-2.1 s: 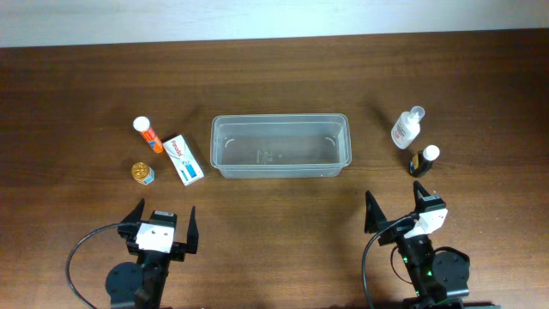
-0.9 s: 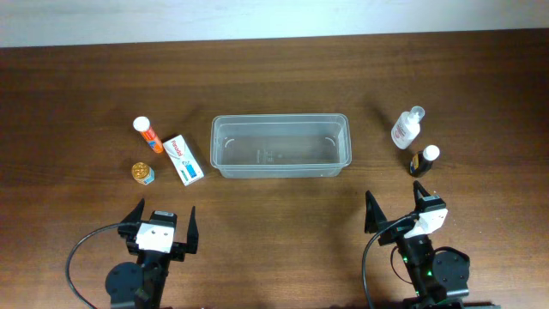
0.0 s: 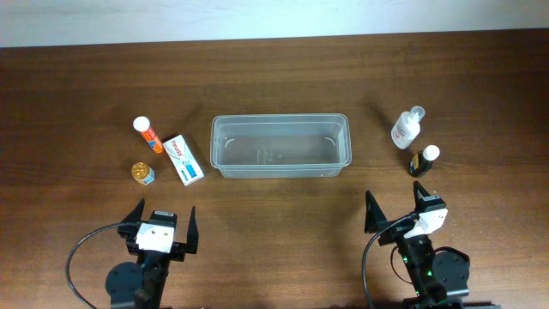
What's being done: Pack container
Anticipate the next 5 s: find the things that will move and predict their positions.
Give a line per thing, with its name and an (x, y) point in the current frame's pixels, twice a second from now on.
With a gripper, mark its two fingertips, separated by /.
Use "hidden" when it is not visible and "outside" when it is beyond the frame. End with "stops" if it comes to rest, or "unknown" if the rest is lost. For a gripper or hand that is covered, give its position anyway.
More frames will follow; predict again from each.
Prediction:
robot's right gripper: (371, 193)/(412, 185) (371, 193)/(412, 185) (372, 192)/(413, 185) (378, 187)/(422, 180) (390, 126)/(440, 121) (433, 103)/(479, 110) (406, 108)/(446, 110) (392, 119)/(424, 122) (397, 119)/(416, 120) (401, 126)/(409, 127) (404, 120)/(413, 121)

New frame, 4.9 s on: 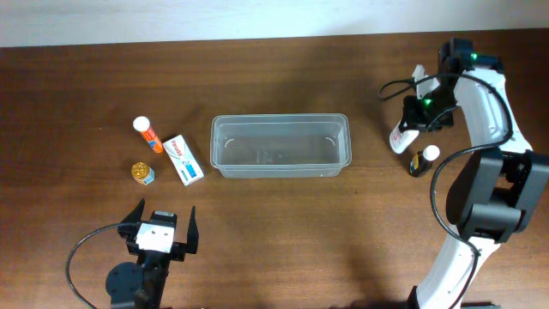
white spray bottle: (406, 132) (389, 99) (336, 110) (332, 126) (325, 131) (325, 132) (325, 132) (326, 135) stops
robot's right gripper: (402, 129)/(410, 129) (382, 93)/(391, 93) (328, 107)/(337, 105) (324, 121)/(333, 120) (318, 129)/(327, 128) (318, 131)/(327, 131) (318, 130)/(327, 130) (317, 131)/(329, 131) (318, 134)/(332, 134) (342, 98)/(365, 99) (422, 102)/(449, 109)

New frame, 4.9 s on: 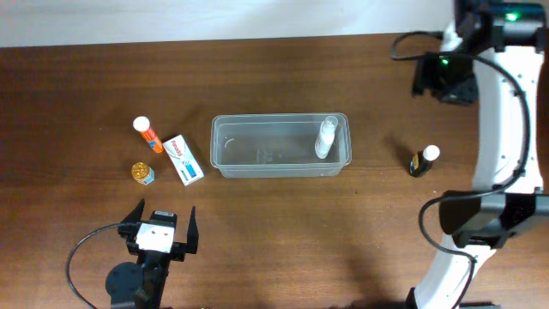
dark bottle with white cap: (424, 161) (424, 161) (424, 161) (422, 161) (421, 160) (428, 141) (410, 132) hidden hidden hidden hidden
robot's right gripper: (413, 93)/(440, 99) (439, 149)/(464, 158) (411, 142)/(439, 148) (406, 158)/(431, 163) (417, 161)/(424, 162) (424, 152)/(431, 153) (410, 130)/(418, 131) (350, 132)/(358, 132) (328, 142)/(335, 141) (323, 154)/(330, 153) (320, 152)/(327, 151)

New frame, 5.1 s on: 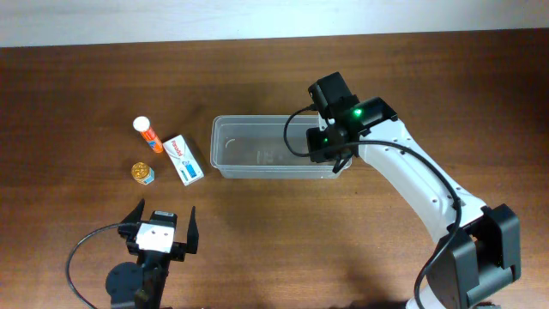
robot's right gripper: (320, 151)/(326, 150) (317, 146)/(323, 143) (311, 152)/(317, 149) (312, 148)/(319, 147) (315, 145)/(321, 143) (321, 158)/(328, 157) (321, 163)/(328, 162) (321, 166)/(327, 165) (317, 166)/(330, 164) (314, 167)/(334, 164) (313, 167)/(336, 164)

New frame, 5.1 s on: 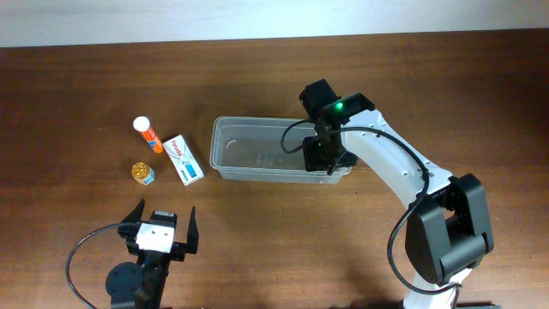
dark bottle with white cap: hidden (319, 163) (320, 162) (320, 162) (321, 163) (324, 164) (328, 164) (328, 165) (329, 166) stops
robot's right gripper: (313, 167)/(336, 164) (312, 153)/(338, 150) (305, 151)/(306, 151) (293, 167)/(293, 167) (304, 168)/(304, 168) (310, 166)/(311, 166) (315, 163)/(316, 163) (315, 170)/(315, 170) (315, 170)/(315, 170) (317, 169)/(318, 169) (321, 168)/(321, 168)

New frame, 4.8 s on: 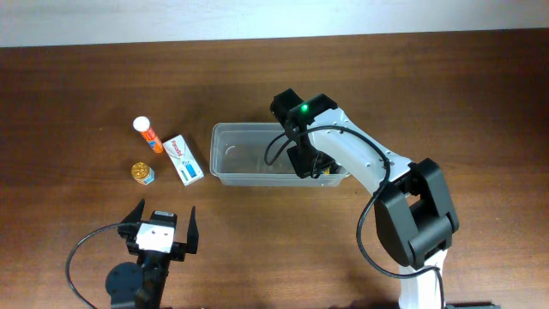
robot's left gripper: (145, 201)/(192, 208) (145, 201)/(192, 208) (145, 201)/(192, 208) (145, 201)/(192, 208) (145, 201)/(192, 208) (142, 201)/(189, 207) (142, 199)/(189, 203) (132, 149)/(179, 148) (150, 161)/(191, 154) (133, 179)/(175, 170) (110, 171)/(153, 160)
robot's right gripper: (318, 169)/(319, 169) (324, 166)/(324, 166) (309, 160)/(319, 155) (311, 154)/(322, 149) (330, 126)/(356, 120) (404, 97)/(453, 106) (413, 96)/(461, 107) stops

